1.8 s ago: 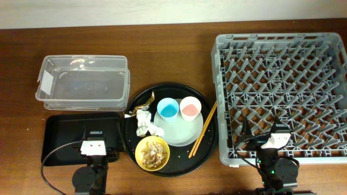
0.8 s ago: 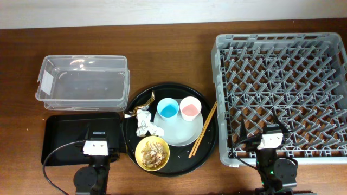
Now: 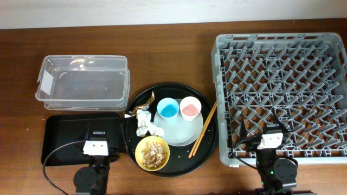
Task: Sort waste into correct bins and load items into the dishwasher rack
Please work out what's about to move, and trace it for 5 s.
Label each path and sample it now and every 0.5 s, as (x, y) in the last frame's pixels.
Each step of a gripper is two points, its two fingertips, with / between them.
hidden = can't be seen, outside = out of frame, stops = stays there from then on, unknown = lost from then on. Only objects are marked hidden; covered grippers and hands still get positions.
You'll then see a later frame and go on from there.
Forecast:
blue cup: (168, 109) (168, 109) (168, 109) (168, 109) (168, 109) (166, 105) (160, 95) (155, 84) (174, 106) (257, 116) (257, 124)
left gripper: (89, 124)/(123, 123) (89, 124)/(123, 123) (89, 124)/(123, 123) (105, 121)/(136, 128) (132, 119)/(149, 126) (149, 112)/(154, 118) (146, 97)/(147, 104) (143, 83)/(141, 89) (160, 94)/(158, 102) (162, 84)/(171, 100) (165, 96)/(176, 105)
right gripper: (242, 120)/(273, 113) (242, 120)/(273, 113) (242, 120)/(273, 113) (232, 125)/(263, 114) (225, 116)/(239, 106) (221, 108)/(222, 100) (219, 108)/(221, 100) (218, 108)/(220, 101) (187, 124)/(197, 98) (251, 124)/(260, 107) (259, 113)/(263, 100)

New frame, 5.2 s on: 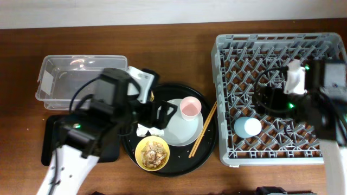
pink cup: (190, 108) (187, 108) (188, 102) (223, 109) (312, 125) (299, 127) hidden (299, 127) hidden (299, 127) (299, 127)
grey plate: (178, 122) (178, 122) (178, 122) (178, 122) (178, 122) (178, 122) (178, 122) (178, 122) (195, 83) (285, 57) (276, 71)
wooden chopstick: (203, 129) (203, 129) (203, 129) (203, 129) (203, 129) (203, 129) (203, 129) (203, 129) (192, 125) (184, 120) (184, 120)
left gripper: (167, 103)/(177, 108) (189, 105)/(183, 111) (176, 87)/(173, 96) (177, 86)/(180, 97) (176, 83)/(192, 97) (162, 89)/(176, 95) (103, 113)/(122, 109) (103, 113)/(122, 109) (107, 158)/(117, 155) stops
right gripper: (254, 108)/(256, 95) (252, 116)/(254, 105) (209, 117)/(210, 89) (227, 121)/(230, 97) (321, 127)/(306, 112) (265, 113)/(260, 95) (198, 107)/(199, 96) (191, 113)/(194, 108) (216, 81)/(214, 74) (296, 72)/(293, 64) (275, 77)/(271, 72)

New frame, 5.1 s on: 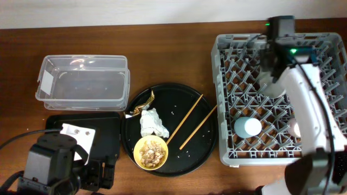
wooden chopstick: (184, 120) (188, 121) (196, 123) (184, 119) (208, 96) (217, 98) (226, 99) stops
wooden chopstick: (199, 127) (206, 113) (223, 80) (229, 106) stops
crumpled white napkin: (153, 124) (153, 124) (152, 125) (152, 125) (152, 125) (152, 125) (152, 125) (152, 125) (152, 125) (122, 96) (108, 83)
left gripper: (107, 158)/(117, 155) (107, 158)/(117, 155) (107, 158)/(117, 155) (107, 158)/(117, 155) (107, 158)/(117, 155) (107, 158)/(117, 155) (107, 158)/(117, 155) (107, 158)/(117, 155) (143, 123)/(142, 132) (124, 87)/(122, 95) (125, 83)/(122, 87)
right gripper: (271, 79)/(266, 73) (199, 110)/(199, 99) (221, 88)/(222, 82) (187, 113)/(190, 107) (206, 95)/(209, 94) (224, 112)/(239, 108) (243, 128)/(269, 123) (238, 124)/(268, 116) (236, 122)/(266, 114) stops

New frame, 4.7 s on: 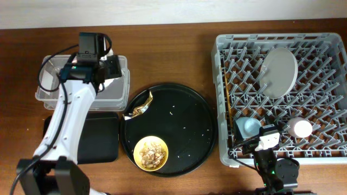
gold wrapper: (140, 107) (147, 107) (134, 103) (92, 91) (84, 89) stops
yellow bowl: (151, 154) (151, 154) (151, 154) (151, 154) (122, 137) (98, 122) (95, 118) (117, 108) (216, 68) (240, 70) (243, 80)
food scraps: (152, 155) (152, 155) (152, 155) (152, 155) (121, 139) (97, 131) (94, 138) stops
left gripper: (111, 74)/(108, 80) (135, 89)/(131, 92) (154, 112)/(152, 114) (165, 147)/(169, 151) (134, 131)/(139, 135) (104, 115)/(105, 119) (95, 117)/(93, 123) (119, 110)/(117, 115) (220, 74)/(218, 78) (245, 68)/(243, 72) (227, 58)/(224, 66)

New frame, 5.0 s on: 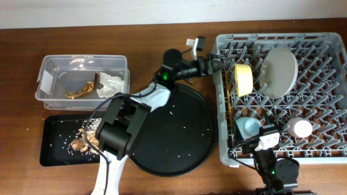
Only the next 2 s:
left gripper: (227, 58)/(224, 66) (121, 102)/(139, 100) (89, 120)/(119, 120) (99, 121)/(129, 128) (102, 120)/(132, 129)

